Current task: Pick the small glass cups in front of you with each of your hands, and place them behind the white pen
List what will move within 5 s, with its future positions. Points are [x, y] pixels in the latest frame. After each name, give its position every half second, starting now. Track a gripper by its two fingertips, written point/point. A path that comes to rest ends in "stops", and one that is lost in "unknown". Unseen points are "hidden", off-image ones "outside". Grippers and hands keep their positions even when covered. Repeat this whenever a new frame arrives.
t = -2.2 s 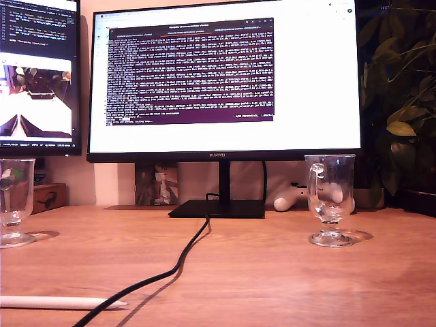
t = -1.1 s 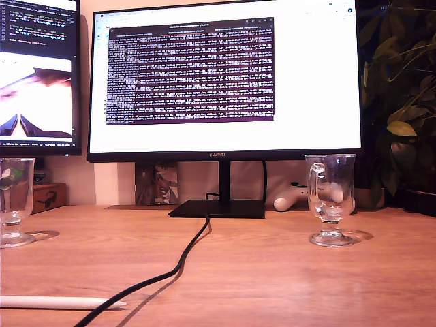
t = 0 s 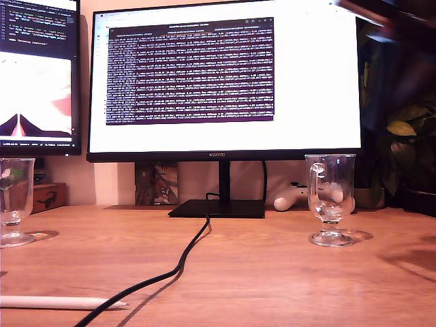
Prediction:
right gripper: [365, 124]/[372, 129] [322, 143]/[345, 149] [296, 168]/[320, 172] [297, 182]/[309, 183] [298, 180]/[302, 181] [298, 179]/[305, 180] [302, 172]/[320, 177] [313, 176]/[328, 179] stops

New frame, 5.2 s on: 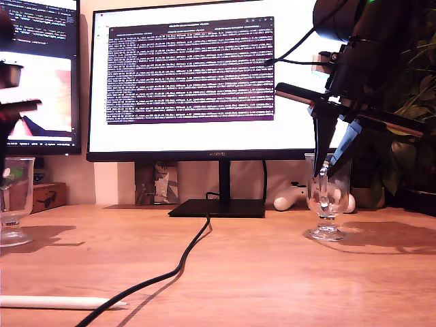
clear glass cup with handle: [328, 195] [327, 195] [302, 192] [236, 176] [154, 155] [131, 144] [107, 186] [104, 208] [102, 214] [100, 221] [97, 223]
clear glass cup with handle: [12, 200] [10, 201] [8, 187] [22, 164] [45, 141] [38, 143] [34, 148] [34, 149] [33, 149] [26, 155] [23, 164]
right gripper: [314, 177]/[328, 178] [315, 178]/[329, 178] [301, 162]/[312, 163] [248, 140]/[258, 143] [178, 119]/[188, 125] [151, 107]/[163, 114] [127, 143]/[137, 147] [124, 170]/[133, 172] [122, 175]/[130, 177] [117, 174]/[140, 179] [122, 129]/[145, 138]
left gripper: [1, 185]/[0, 185] [0, 183]/[0, 184] [0, 166]/[0, 168] [8, 145]/[4, 147] [21, 126]/[11, 129] outside outside outside outside outside outside

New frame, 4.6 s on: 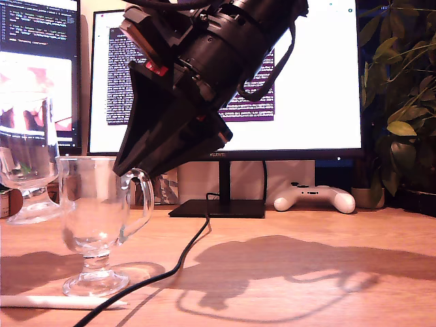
clear glass cup with handle: [25, 156] [22, 165] [20, 175] [18, 182] [19, 208] [15, 213] [17, 217] [20, 216] [19, 221] stops
right gripper: [116, 174]/[142, 179] [123, 120]/[146, 130] [130, 67]/[149, 81] [136, 25]/[153, 42] [138, 25]/[153, 42] [145, 29]/[161, 45] [145, 28]/[161, 45] [144, 28]/[161, 44] [152, 32]/[167, 47] [191, 51]/[201, 61] [230, 70]/[234, 74]

